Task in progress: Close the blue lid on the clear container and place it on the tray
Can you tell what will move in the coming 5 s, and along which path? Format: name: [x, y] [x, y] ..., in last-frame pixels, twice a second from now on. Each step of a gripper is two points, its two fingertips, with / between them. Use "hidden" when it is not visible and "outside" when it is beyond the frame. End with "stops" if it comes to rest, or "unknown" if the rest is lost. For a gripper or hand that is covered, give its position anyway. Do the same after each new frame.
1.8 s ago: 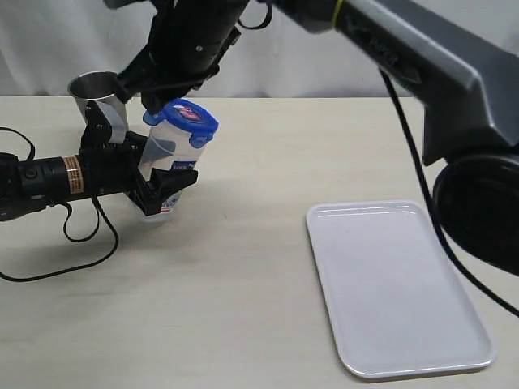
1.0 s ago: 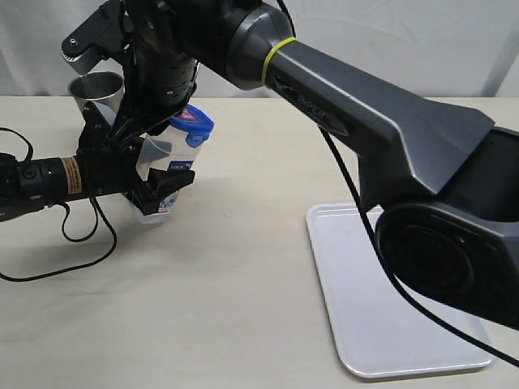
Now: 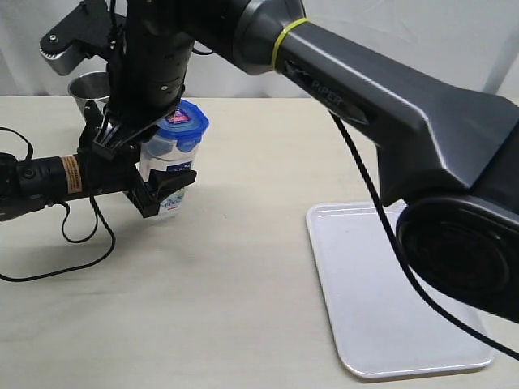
clear container with blue lid: [171, 159] [173, 157] [175, 155] [176, 154] [176, 154] [177, 154] [177, 153] [188, 154] [258, 175] [313, 195] [331, 198]
robot's left gripper: [177, 145]/[198, 177] [179, 144]/[199, 178] [187, 139]/[205, 177] [187, 139]/[205, 177] [187, 139]/[205, 177] [188, 140]/[205, 178] [188, 139]/[205, 177] [189, 138]/[206, 178] [264, 167]/[275, 215] [319, 187]/[315, 241] [344, 171]/[328, 223]
robot's right gripper: [123, 136]/[143, 111] [146, 50]/[153, 45] [152, 20]/[155, 18] outside outside outside outside stops

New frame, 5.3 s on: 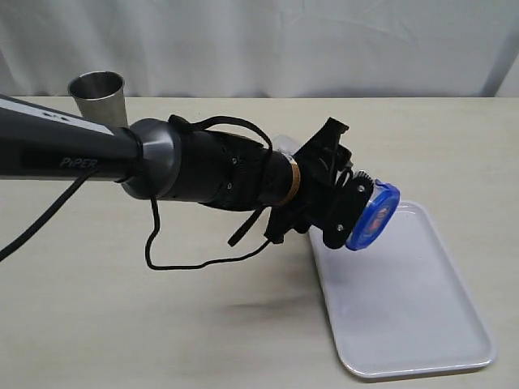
clear container with blue lid: [336, 191] [318, 169] [343, 182] [348, 191] [384, 199] [418, 161] [408, 211] [401, 227] [397, 225] stops
robot's left gripper: [350, 164]/[323, 211] [338, 155]/[300, 191] [365, 166]/[327, 206] [365, 174]/[326, 214] [381, 177]/[365, 233] [425, 145]/[447, 203] [414, 205]/[436, 252] [409, 212]/[431, 256] [394, 201]/[424, 260] [385, 210]/[404, 273] [350, 209]/[362, 265]

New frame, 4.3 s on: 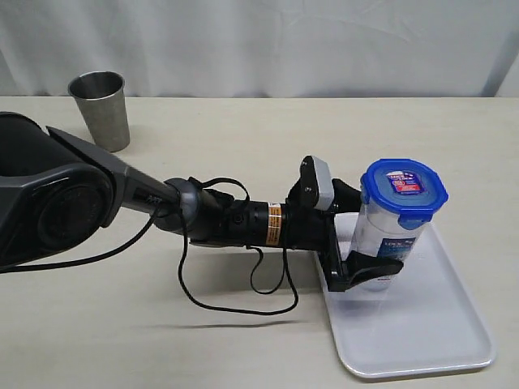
robot's left gripper: [386, 208]/[407, 270] [368, 213]/[382, 272] [324, 189]/[334, 239] [271, 115]/[272, 117] [170, 39]/[172, 40] [11, 35]/[14, 35] outside outside outside outside outside

